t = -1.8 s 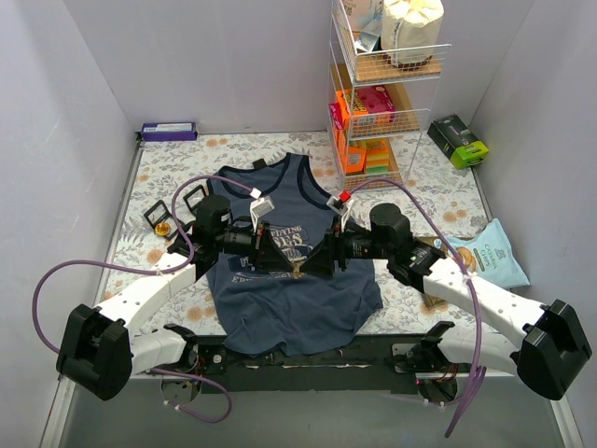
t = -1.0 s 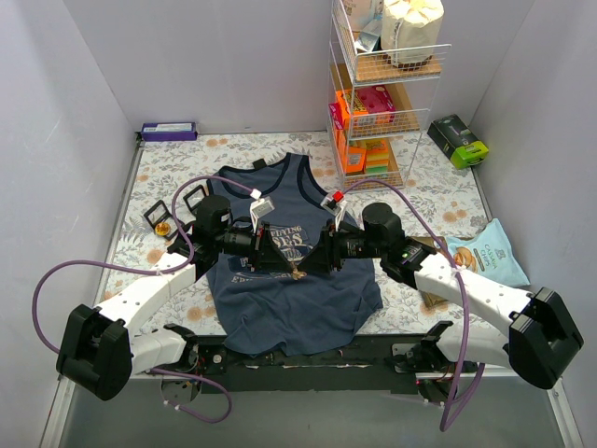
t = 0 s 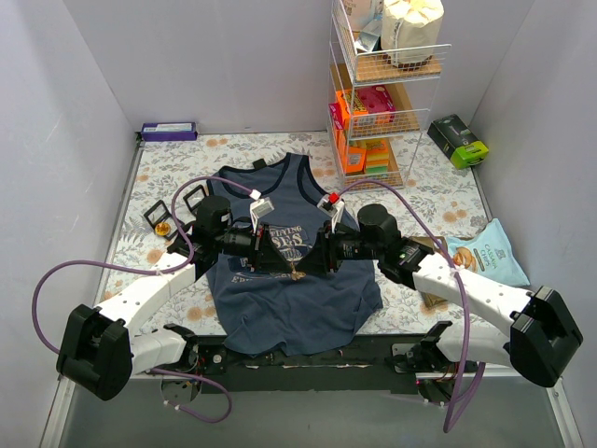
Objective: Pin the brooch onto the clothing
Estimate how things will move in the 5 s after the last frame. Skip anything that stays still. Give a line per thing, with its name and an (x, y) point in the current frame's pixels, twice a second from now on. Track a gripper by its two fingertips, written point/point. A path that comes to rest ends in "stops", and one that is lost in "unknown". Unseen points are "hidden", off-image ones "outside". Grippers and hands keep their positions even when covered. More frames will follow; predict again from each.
small gold brooch: (297, 273) (297, 274) (298, 273) (294, 258) (281, 222) hidden (261, 186) (254, 179) (250, 176) (250, 177) (254, 179)
robot's left gripper: (293, 271)/(293, 271) (293, 271)/(293, 271) (294, 271)/(294, 271) (292, 263)/(292, 263) (277, 217)/(277, 217) (271, 204)/(271, 204) (260, 188)/(260, 188) (253, 182)/(253, 182) (246, 177)/(246, 177) stops
robot's right gripper: (296, 266)/(300, 261) (296, 266)/(300, 261) (296, 268)/(301, 262) (298, 265)/(307, 255) (308, 245)/(324, 237) (311, 221)/(331, 214) (312, 219)/(332, 212) (282, 196)/(299, 189) (277, 205)/(293, 197) (285, 204)/(292, 200) (286, 202)/(287, 202)

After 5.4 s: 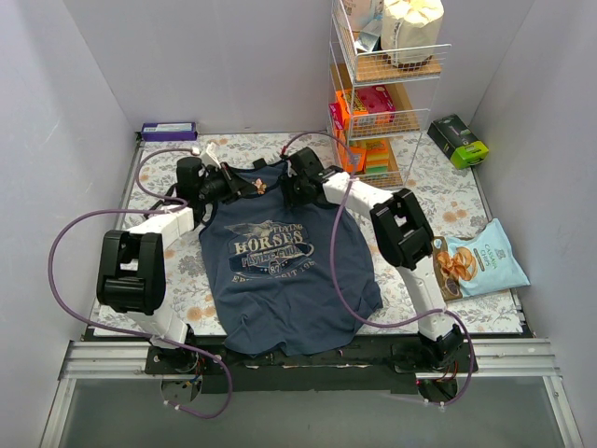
small gold brooch: (259, 187) (262, 191) (269, 199) (273, 204) (273, 205) (273, 205) (273, 205) (273, 207) (274, 208) stops
robot's left gripper: (257, 187)/(257, 187) (259, 193)/(259, 193) (267, 201)/(267, 201) (271, 207)/(271, 207) (271, 207)/(271, 207) (271, 208)/(271, 208) (271, 206)/(271, 206) (271, 210)/(271, 210) (273, 211)/(273, 211) stops
robot's right gripper: (285, 205)/(297, 201) (286, 187)/(300, 184) (288, 190)/(299, 187) (286, 195)/(295, 193) (285, 200)/(293, 198) (286, 200)/(290, 199) (286, 199)/(289, 198) (287, 200)/(287, 200) (283, 201)/(283, 201) (280, 201)/(280, 201) (284, 200)/(290, 198)

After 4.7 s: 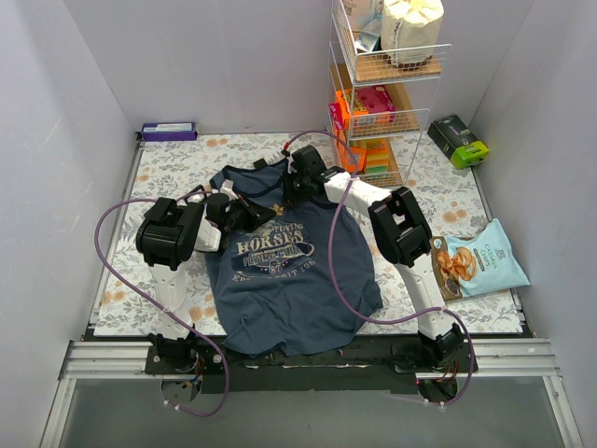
small gold brooch: (278, 209) (278, 210) (279, 210) (279, 210) (279, 210) (280, 209) (281, 208) (283, 207) (287, 206) stops
robot's right gripper: (283, 200)/(285, 200) (283, 198)/(292, 196) (285, 193)/(291, 191) (287, 196)/(289, 195) (284, 198)/(284, 198) (282, 199)/(282, 199) (280, 201)/(280, 201) (279, 200)/(281, 199) (291, 195)/(305, 191) (305, 204)/(318, 201) (306, 201)/(317, 198)

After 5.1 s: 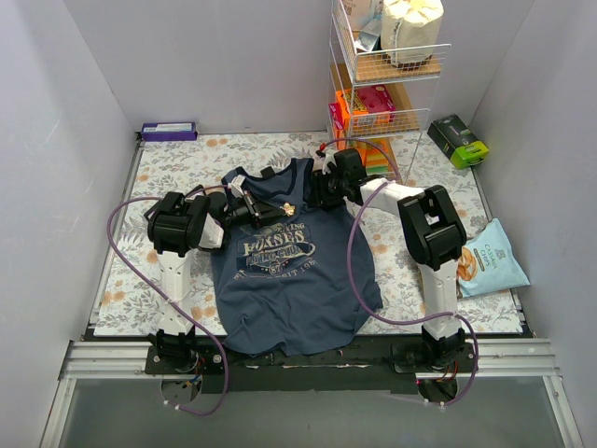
robot's right gripper: (308, 200)/(316, 198) (317, 198)/(320, 198) (323, 195)/(325, 195) (324, 195)/(326, 195) (321, 196)/(327, 195) (316, 204)/(327, 202) (317, 200)/(332, 197) (308, 204)/(321, 202) (301, 206)/(313, 204) (297, 203)/(308, 201) (286, 207)/(295, 204)

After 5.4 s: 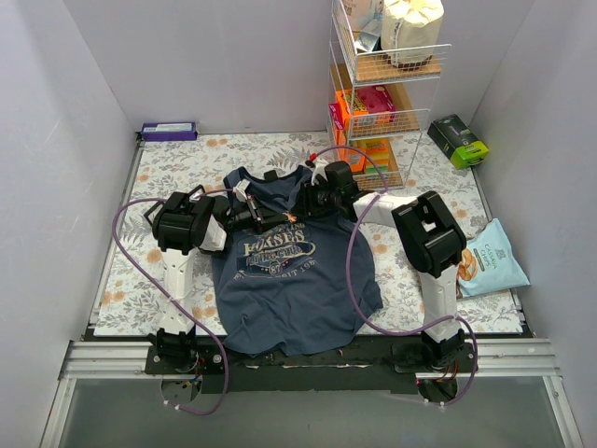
robot's right gripper: (292, 209)/(299, 207) (296, 209)/(301, 208) (301, 211)/(313, 209) (295, 204)/(305, 203) (293, 208)/(303, 208) stops

